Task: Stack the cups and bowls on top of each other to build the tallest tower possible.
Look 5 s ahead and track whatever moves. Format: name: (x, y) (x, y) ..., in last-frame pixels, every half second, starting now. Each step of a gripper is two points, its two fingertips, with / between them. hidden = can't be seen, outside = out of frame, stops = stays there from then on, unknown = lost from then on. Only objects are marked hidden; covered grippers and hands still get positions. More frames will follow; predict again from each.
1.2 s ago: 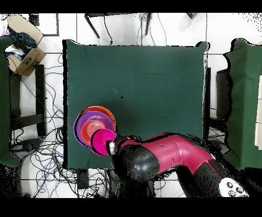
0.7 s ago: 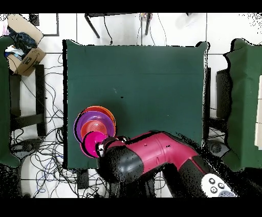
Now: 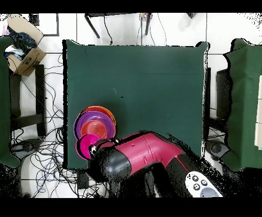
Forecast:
small pink bowl: (89, 147) (94, 147) (95, 148) (87, 149) (85, 149) (87, 148) (87, 145) (87, 140) (86, 135) (86, 132) (94, 134)
gripper: (102, 142)/(102, 142) (107, 143)/(107, 143) (107, 143)/(107, 143) (99, 145)/(99, 145) (96, 144)/(96, 144) (98, 143)/(98, 143) (99, 141)/(99, 141) (98, 137)/(98, 137) (98, 131)/(98, 131) (98, 128)/(98, 128) (95, 127)/(105, 125)

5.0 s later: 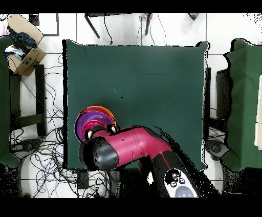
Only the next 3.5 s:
gripper: (96, 126)/(106, 124) (98, 124)/(107, 122) (99, 123)/(109, 121) (111, 119)/(121, 118) (120, 109)/(130, 109) (124, 94)/(133, 94) (124, 81)/(134, 81) (129, 73)/(138, 74)

